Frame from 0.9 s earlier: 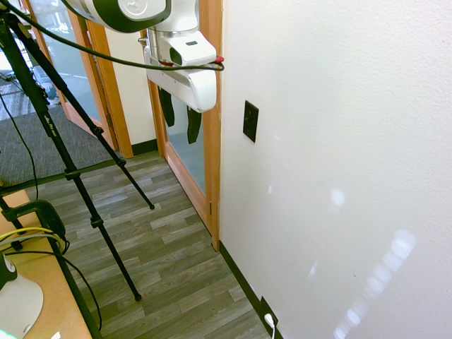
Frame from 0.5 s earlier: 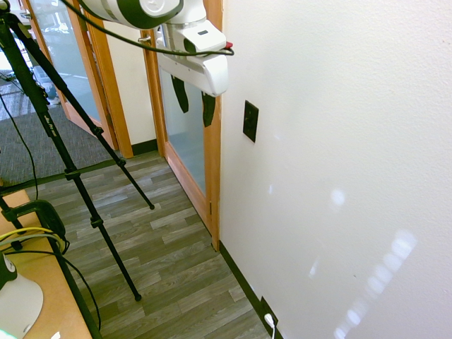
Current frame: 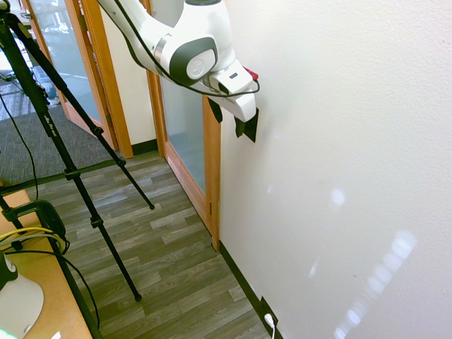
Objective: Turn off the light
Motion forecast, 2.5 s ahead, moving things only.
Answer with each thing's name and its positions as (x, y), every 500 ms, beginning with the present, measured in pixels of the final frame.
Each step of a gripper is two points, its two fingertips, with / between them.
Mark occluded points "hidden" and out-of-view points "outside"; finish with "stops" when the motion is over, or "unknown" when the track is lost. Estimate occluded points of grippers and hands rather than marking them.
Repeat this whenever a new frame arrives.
gripper: (240, 133)/(223, 120) (245, 125)/(231, 111) (247, 123)/(235, 110) (247, 119)/(241, 112) (245, 121)/(245, 121) (244, 124)/(244, 124)

